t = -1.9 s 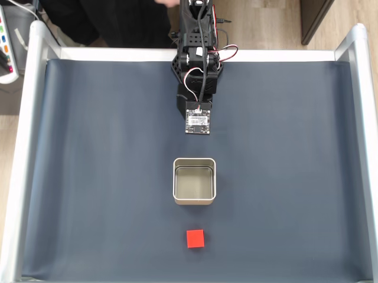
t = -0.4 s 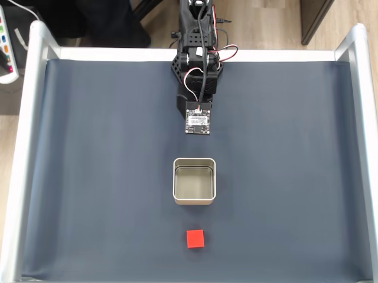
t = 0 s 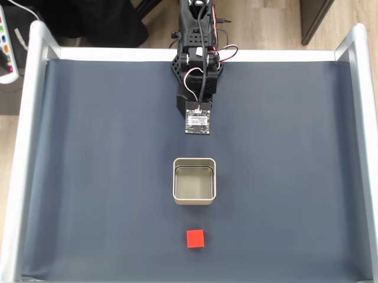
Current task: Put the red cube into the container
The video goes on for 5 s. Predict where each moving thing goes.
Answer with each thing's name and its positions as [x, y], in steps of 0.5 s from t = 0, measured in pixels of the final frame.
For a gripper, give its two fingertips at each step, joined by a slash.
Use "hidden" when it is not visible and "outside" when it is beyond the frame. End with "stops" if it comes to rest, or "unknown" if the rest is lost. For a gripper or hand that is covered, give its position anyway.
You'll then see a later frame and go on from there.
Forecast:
gripper: [192, 121]/[192, 121] [192, 141]/[192, 141] [197, 150]/[197, 150] [198, 151]/[198, 151] [193, 172]/[193, 172] [188, 213]/[189, 213] [186, 229]/[208, 234] [181, 224]/[205, 227] [180, 231]/[204, 234] [183, 234]/[204, 237] [185, 237]/[196, 238]

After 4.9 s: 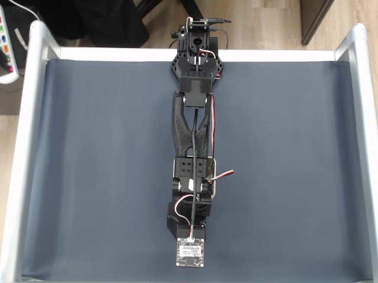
red cube: hidden [191, 242] [197, 205] [191, 178] [191, 174] [197, 174] [198, 178] [197, 184] stops
gripper: [184, 237]/[195, 238] [186, 239]/[198, 241] [190, 200]/[204, 201] [183, 178]/[195, 179] [184, 180]/[196, 181] [191, 180]/[205, 182] [188, 182]/[204, 184] [184, 173]/[184, 173] [187, 140]/[187, 140] [187, 149]/[187, 149] [190, 153]/[190, 153]

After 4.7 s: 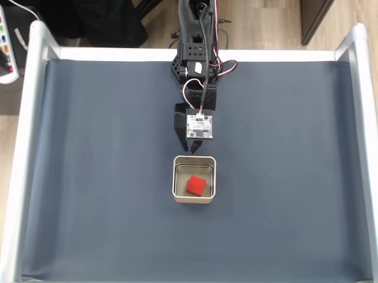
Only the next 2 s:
gripper: [190, 153]/[190, 153] [191, 148]/[191, 148] [187, 133]/[187, 133] [190, 121]/[190, 121] [190, 121]/[190, 121]

